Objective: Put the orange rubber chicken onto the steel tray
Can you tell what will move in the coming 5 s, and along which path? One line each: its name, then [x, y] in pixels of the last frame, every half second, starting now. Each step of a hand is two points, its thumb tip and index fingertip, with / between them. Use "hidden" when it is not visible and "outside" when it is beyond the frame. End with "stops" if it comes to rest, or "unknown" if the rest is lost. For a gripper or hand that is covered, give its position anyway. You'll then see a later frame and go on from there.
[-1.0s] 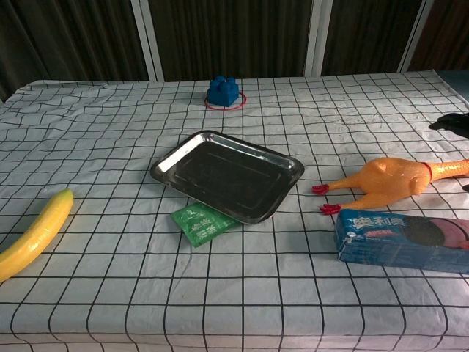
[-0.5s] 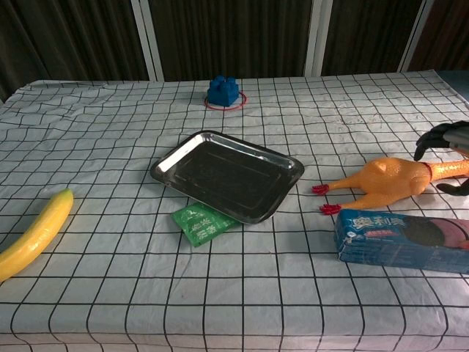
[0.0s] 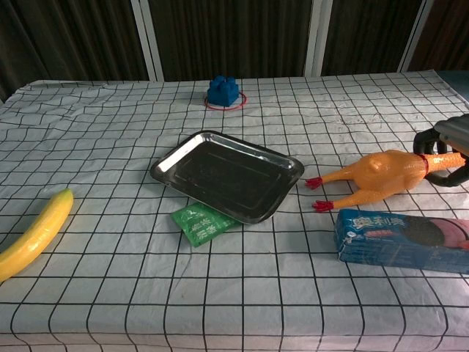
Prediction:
orange rubber chicken: [397, 173] [391, 157] [381, 120] [250, 116] [163, 123] [126, 134] [120, 137] [122, 135] [129, 139] [128, 140] [128, 133]
left robot hand: outside outside outside outside [10, 194]/[39, 75] [65, 185]/[82, 77] [95, 167]/[98, 107] [94, 161]/[92, 108] [102, 189]/[119, 90] [104, 170]/[120, 103] [105, 153]/[107, 103]
right robot hand: [426, 176]/[418, 156] [429, 161]/[424, 144] [423, 122]/[418, 100] [288, 115]/[283, 89] [203, 122]/[198, 95] [167, 130]/[164, 103] [162, 133]/[160, 106] [167, 135]/[164, 106] [171, 133]/[169, 106] [171, 134]/[169, 107] [173, 131]/[171, 103]

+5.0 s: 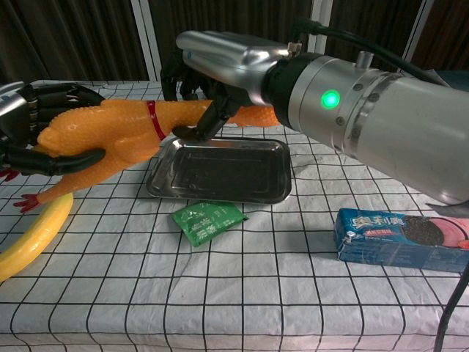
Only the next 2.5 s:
orange rubber chicken: [128, 133] [155, 127] [214, 109] [218, 143] [226, 153] [228, 154]
left robot hand: [105, 153]/[107, 103] [100, 170]/[113, 81] [16, 146]/[17, 53] outside outside outside
right robot hand: [173, 131]/[171, 103] [193, 125]/[193, 98] [243, 112]/[245, 89] [252, 154]/[247, 130] [261, 166]/[243, 119] [267, 158]/[248, 100]

